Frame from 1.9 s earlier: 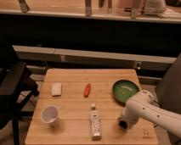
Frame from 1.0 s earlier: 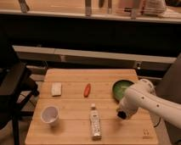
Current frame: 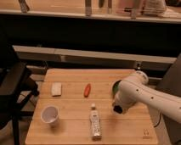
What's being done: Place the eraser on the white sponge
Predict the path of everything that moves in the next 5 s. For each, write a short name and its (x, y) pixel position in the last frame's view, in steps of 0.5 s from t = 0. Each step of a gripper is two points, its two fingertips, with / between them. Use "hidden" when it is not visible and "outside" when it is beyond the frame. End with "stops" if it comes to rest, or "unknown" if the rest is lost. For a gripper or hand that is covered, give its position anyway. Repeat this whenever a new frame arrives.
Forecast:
black eraser: (119, 107) (115, 105) (113, 102) (108, 99) (104, 97) (100, 95) (96, 94) (92, 92) (88, 91) (83, 88) (79, 86)
robot's right gripper: (119, 109)/(118, 109) (114, 106)/(113, 106) (115, 105)/(112, 103) (110, 100)/(107, 99) (104, 98)/(102, 97) (100, 97)/(99, 97) (95, 96)/(94, 96) (93, 95)/(92, 94) (88, 94)/(87, 93) (85, 91)/(83, 90) (80, 89)/(79, 89)

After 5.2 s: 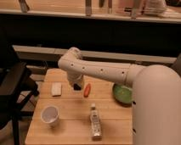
black eraser: (77, 85) (74, 85) (70, 84) (67, 85) (64, 85) (62, 86) (63, 87) (63, 88) stops
robot's right gripper: (79, 88)/(77, 88) (75, 88)/(74, 88) (72, 87)/(70, 87) (68, 87)/(67, 87) (66, 88)/(64, 88) (64, 89)/(62, 89) (64, 89)/(63, 89) (64, 90)/(63, 90) stops

